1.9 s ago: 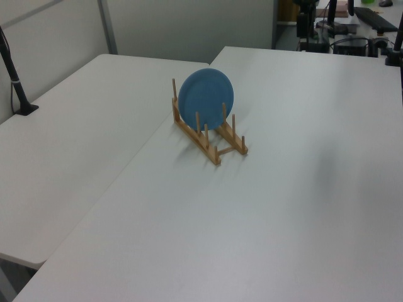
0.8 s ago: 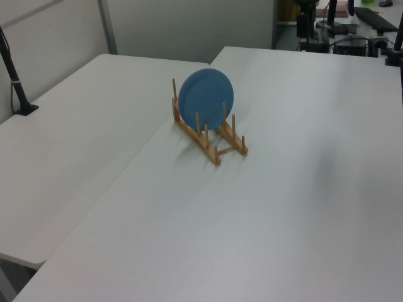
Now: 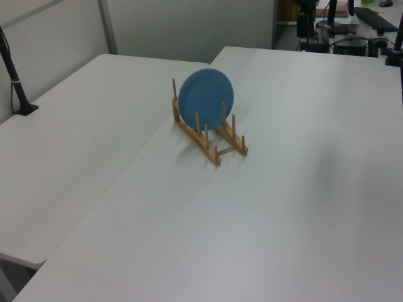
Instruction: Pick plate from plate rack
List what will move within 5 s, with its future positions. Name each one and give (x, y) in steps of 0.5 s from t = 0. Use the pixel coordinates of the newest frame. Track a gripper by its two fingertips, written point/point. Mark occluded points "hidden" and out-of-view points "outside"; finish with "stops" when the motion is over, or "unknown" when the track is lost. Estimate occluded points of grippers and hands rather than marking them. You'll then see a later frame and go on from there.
gripper: (310, 37)/(304, 50) (310, 37)/(304, 50) (310, 37)/(304, 50) (310, 37)/(304, 50) (302, 37)/(296, 50) (275, 44)/(268, 57) (263, 48)/(255, 62) (254, 52)/(247, 65) (242, 61)/(236, 70) (234, 74)/(228, 84) (231, 77)/(227, 84)

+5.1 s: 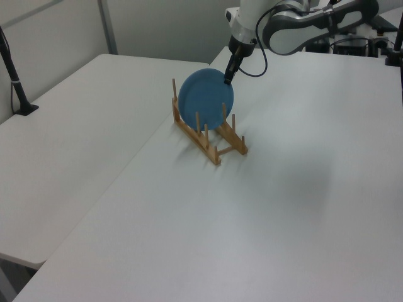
blue plate: (206, 99) (206, 99) (209, 99) (210, 86) (213, 69) (221, 64) (252, 96) (287, 142) (312, 161) (320, 171) (318, 174)
gripper: (230, 77)/(227, 83) (230, 80)/(228, 84) (229, 81)/(229, 82) (229, 70)/(228, 71) (233, 52)/(232, 53) (243, 52)/(242, 53) (266, 77)/(266, 77) (288, 118)/(289, 118) (304, 143)/(305, 143) (316, 151)/(316, 151) (308, 146)/(311, 150)

